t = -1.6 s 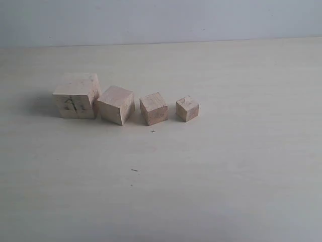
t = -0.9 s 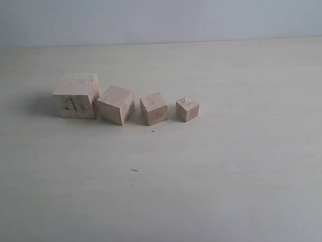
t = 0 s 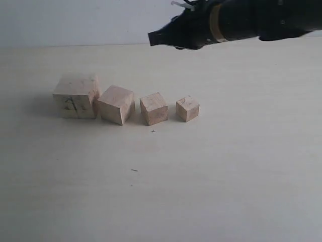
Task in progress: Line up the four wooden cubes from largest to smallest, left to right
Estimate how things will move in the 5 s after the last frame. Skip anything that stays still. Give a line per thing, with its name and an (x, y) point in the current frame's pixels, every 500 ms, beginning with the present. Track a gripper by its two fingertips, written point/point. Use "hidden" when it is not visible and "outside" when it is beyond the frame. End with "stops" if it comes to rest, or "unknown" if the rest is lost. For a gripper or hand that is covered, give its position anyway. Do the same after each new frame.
largest wooden cube: (77, 96) (77, 96) (77, 96) (77, 96) (77, 96) (77, 96) (72, 96) (62, 120) (63, 135) (77, 142) (84, 142)
robot's right gripper: (164, 35)/(164, 35) outside outside (141, 27)/(141, 27) (78, 74)/(97, 57) (69, 93)/(94, 64) (66, 106)/(84, 80) (43, 93)/(59, 67) (52, 174)/(67, 144) (64, 177)/(82, 146) (84, 162)/(95, 128)

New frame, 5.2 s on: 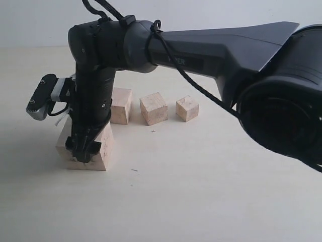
second-largest wooden cube: (116, 105) (116, 105) (115, 105) (115, 105) (114, 105) (115, 71) (116, 38) (119, 64) (122, 104) (125, 145) (119, 142)
robot's right gripper: (84, 162)/(96, 127) (66, 109)/(84, 63) (118, 77)/(139, 43) (121, 110)/(137, 79) (115, 118)/(131, 87) (117, 109)/(127, 88) (115, 47)/(128, 22) (136, 121)/(146, 98) (133, 161)/(142, 135) (129, 165)/(136, 140) (124, 163)/(128, 136)

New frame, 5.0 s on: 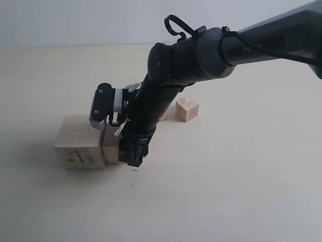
largest wooden cube: (81, 142) (78, 141) (78, 141) (78, 141) (78, 141) (78, 141) (78, 141) (78, 141) (76, 141) stops
second-largest wooden cube: (119, 142) (117, 139) (117, 138) (118, 138) (118, 138) (118, 138) (118, 138) (118, 138) (116, 138) (114, 138) (113, 138)
second-smallest wooden cube: (153, 108) (153, 108) (153, 108) (153, 108) (153, 108) (157, 98) (163, 81) (152, 123) (145, 137) (142, 139) (141, 139)
robot's right gripper: (124, 163)/(128, 136) (122, 160)/(126, 133) (123, 163)/(128, 130) (117, 96)/(137, 52) (142, 84)/(178, 65) (140, 107)/(174, 92) (147, 87)/(166, 75) (142, 128)/(151, 109) (140, 153)/(144, 132) (135, 155)/(137, 133) (135, 155)/(137, 133)

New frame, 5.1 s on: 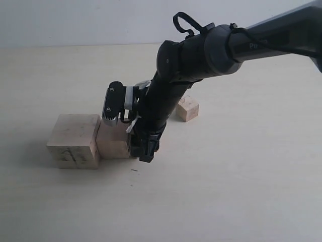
smallest wooden cube: (187, 108) (187, 108) (187, 108) (188, 105) hidden (173, 132) (167, 142) (161, 139) stops
robot's right gripper: (135, 157)/(138, 133) (138, 116)/(152, 76) (176, 94)/(214, 77) (182, 121)/(200, 113) (185, 95)/(198, 82) (178, 150)/(183, 133) (169, 158)/(170, 141) (167, 154)/(167, 136) (167, 152)/(167, 134) (158, 127)/(167, 97) (291, 36)/(291, 36)

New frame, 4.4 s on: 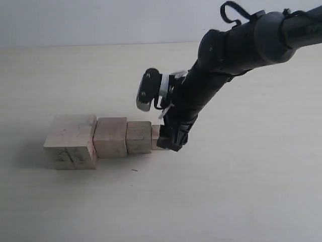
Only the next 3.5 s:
robot's right gripper: (161, 148)/(166, 122) (259, 16)/(259, 16) outside outside outside stops

